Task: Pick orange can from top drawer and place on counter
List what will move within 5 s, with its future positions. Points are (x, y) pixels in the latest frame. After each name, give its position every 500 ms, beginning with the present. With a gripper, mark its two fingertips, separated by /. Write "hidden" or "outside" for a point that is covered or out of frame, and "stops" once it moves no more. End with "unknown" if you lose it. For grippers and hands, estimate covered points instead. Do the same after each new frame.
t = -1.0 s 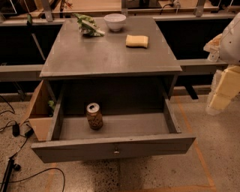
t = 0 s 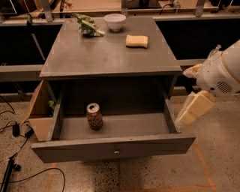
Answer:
orange can: (95, 116) (95, 116) (95, 116) (95, 116) (95, 116) (95, 116) (95, 116) (95, 116) (94, 116) (96, 115) (104, 109)
robot gripper: (177, 124)/(184, 73) (146, 121)/(158, 77) (131, 116)/(149, 76) (124, 112)/(145, 76) (115, 112)/(136, 81) (106, 113)/(126, 84) (96, 114)/(114, 84) (89, 120)/(104, 88) (84, 123)/(94, 95) (86, 121)/(94, 101) (94, 113)/(103, 96)

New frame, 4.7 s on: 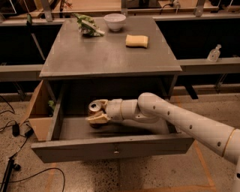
orange can: (96, 114) (109, 106) (121, 98) (131, 82) (135, 66) (134, 52) (126, 42) (116, 44) (106, 45) stops
robot gripper: (86, 120)/(94, 102) (98, 109)/(107, 93) (110, 99)/(121, 84) (119, 82)/(132, 66) (123, 66)/(136, 49) (123, 52)/(135, 35) (117, 42)/(129, 27) (106, 43)/(118, 29) (96, 45)/(106, 31) (97, 49)/(109, 30) (105, 52)/(117, 26)

